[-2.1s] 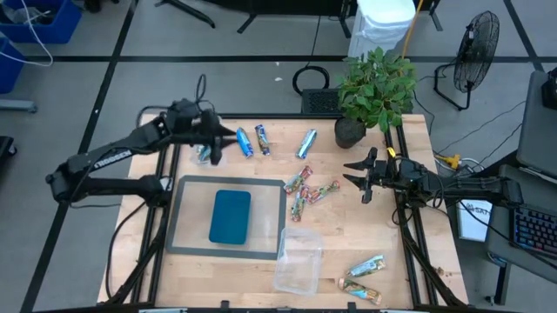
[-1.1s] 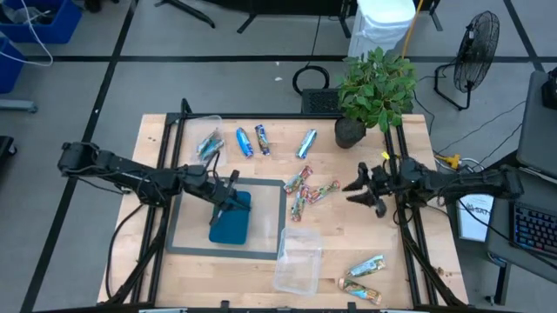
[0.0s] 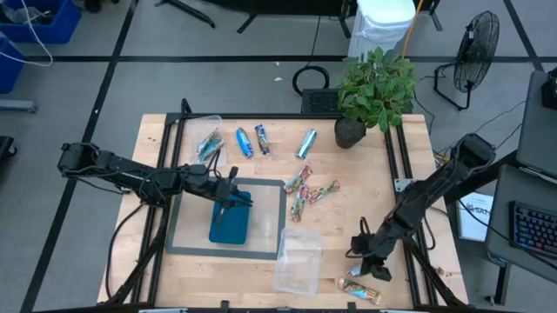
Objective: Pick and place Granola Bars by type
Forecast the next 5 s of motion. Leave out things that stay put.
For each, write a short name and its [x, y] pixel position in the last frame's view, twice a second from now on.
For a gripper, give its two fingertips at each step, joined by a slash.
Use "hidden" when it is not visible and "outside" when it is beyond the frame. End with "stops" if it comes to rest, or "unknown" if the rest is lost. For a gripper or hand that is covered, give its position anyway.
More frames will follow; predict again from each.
light blue and green granola bar: [366, 266] hidden hidden [341, 221] [340, 221] [338, 223] [337, 226] [336, 230] [330, 219] [325, 206] [319, 194]
robot's left gripper: [253, 202]/[252, 205] [253, 203]/[252, 205] [253, 203]/[252, 206] [253, 202]/[252, 205] [253, 202]/[252, 205] [253, 202]/[252, 205] [253, 202]/[252, 205] [253, 202]/[252, 205] [253, 201]/[252, 204] [254, 199]/[253, 202] [258, 188]/[258, 191]
robot's right gripper: [361, 275]/[361, 275] [361, 269]/[361, 269] [339, 230]/[339, 230] [352, 209]/[353, 205] [353, 218]/[358, 208] [351, 220]/[356, 211] [345, 231]/[348, 224] [348, 235]/[349, 232] [341, 229]/[341, 229] [333, 213]/[333, 213] [324, 195]/[324, 195]

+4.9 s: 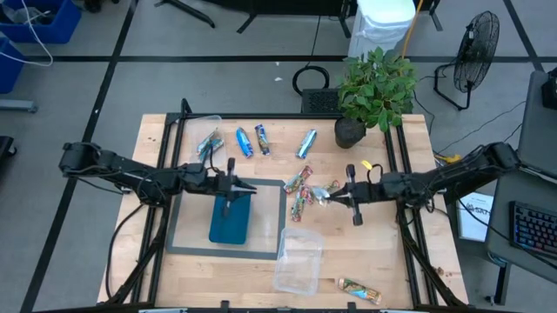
light blue and green granola bar: [319, 195] [313, 191] [307, 187] [301, 183] stops
robot's left gripper: [257, 189]/[257, 192] [265, 171]/[265, 175] [286, 166]/[288, 180] [296, 174]/[297, 186] [295, 178]/[296, 191] [295, 172]/[297, 184] [296, 173]/[297, 186] [303, 173]/[305, 186] [303, 168]/[305, 180] [303, 172]/[304, 179] [303, 175]/[303, 175]
robot's right gripper: [325, 196]/[325, 196] [317, 187]/[317, 187] [307, 184]/[307, 184] [306, 179]/[306, 179] stops

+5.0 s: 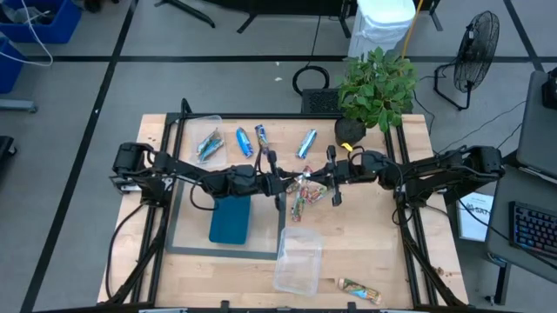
light blue and green granola bar: [302, 180] [268, 167] [236, 155] [217, 143] [199, 131] [184, 123] [194, 133] hidden hidden [209, 145] [210, 144]
robot's left gripper: [303, 175]/[303, 175] [283, 169]/[283, 169] [235, 150]/[236, 151] [212, 141]/[212, 142] [197, 131]/[197, 131] [183, 123]/[183, 123] [200, 133]/[200, 133] [213, 135]/[213, 135] [213, 136]/[213, 136] [211, 135]/[216, 137] [222, 128]/[229, 131]
robot's right gripper: [306, 175]/[306, 175] [317, 174]/[318, 164] [340, 174]/[341, 165] [346, 176]/[346, 168] [344, 181]/[345, 173] stops

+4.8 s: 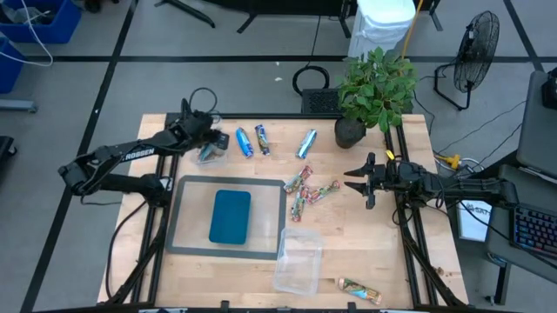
orange and blue granola bar: [359, 290] [359, 290] [359, 290] [359, 290] [359, 290] [360, 290] [361, 289] hidden [346, 223] hidden hidden
robot's left gripper: [214, 130]/[222, 132] [247, 142]/[249, 147] [260, 189]/[257, 196] [262, 181]/[261, 188] stops
robot's right gripper: [344, 182]/[345, 174] [344, 182]/[345, 174] [350, 207]/[347, 200] [361, 243]/[361, 242] [360, 284]/[360, 284] [360, 301]/[360, 301] [357, 284]/[357, 284] [346, 232]/[346, 232] [334, 221]/[334, 218] [334, 222]/[335, 210] [337, 218]/[339, 209]

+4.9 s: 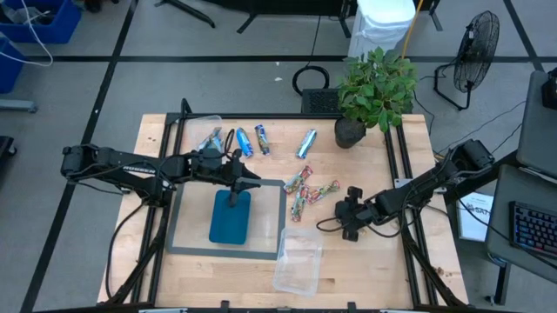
robot's left gripper: [261, 178]/[261, 185] [261, 178]/[261, 185] [262, 178]/[261, 184] [272, 179]/[272, 186] [290, 197]/[288, 204] [310, 202]/[307, 209] [309, 208]/[306, 215] [311, 199]/[310, 206] [311, 201]/[308, 214] stops
robot's right gripper: [337, 219]/[338, 209] [337, 215]/[337, 214] [320, 210]/[320, 209] [311, 211]/[311, 211] [313, 213]/[312, 212] [314, 214]/[313, 213] [313, 208]/[312, 207] stops

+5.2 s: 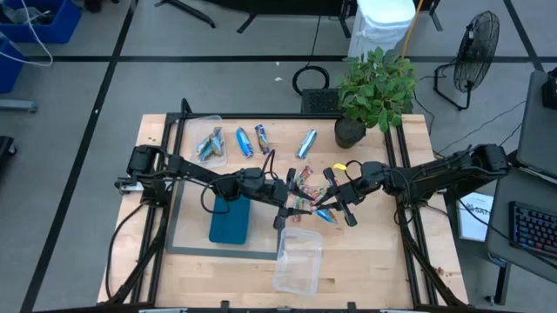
orange and blue granola bar: [324, 213] [324, 213] [324, 214] [324, 214] [322, 212] [309, 198] [276, 174] [244, 151] [223, 137] [206, 132] [198, 134]
robot's left gripper: [315, 201]/[312, 213] [318, 202]/[315, 214] [318, 202]/[315, 214] [317, 208]/[316, 211] [316, 209]/[316, 210] [307, 200]/[306, 201] [265, 170]/[265, 171] [234, 149]/[235, 150] [217, 137]/[217, 137] [202, 134]/[203, 134] [195, 133]/[196, 133]
robot's right gripper: [313, 207]/[312, 207] [313, 207]/[313, 207] [313, 207]/[313, 207] [313, 208]/[313, 208] [315, 209]/[313, 204] [330, 199]/[328, 187] [339, 187]/[339, 178] [344, 187]/[344, 178] stops

